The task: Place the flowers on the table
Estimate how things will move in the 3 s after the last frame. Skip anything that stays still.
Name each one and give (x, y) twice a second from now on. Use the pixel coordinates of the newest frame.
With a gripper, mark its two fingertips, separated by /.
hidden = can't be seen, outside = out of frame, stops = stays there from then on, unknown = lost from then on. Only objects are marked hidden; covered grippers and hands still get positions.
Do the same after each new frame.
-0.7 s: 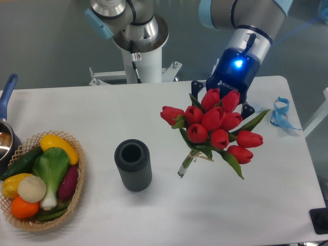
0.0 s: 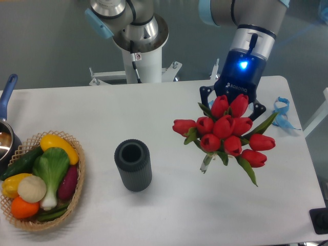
red tulip bouquet: (223, 137) (230, 147) (230, 160) (222, 176) (218, 185) (214, 193) (211, 197)
gripper: (221, 146)/(207, 140) (235, 148)/(221, 144) (243, 151)/(232, 148) (237, 164)/(227, 159) (223, 180)/(214, 175) (234, 188)/(209, 173) (260, 163)/(230, 150)

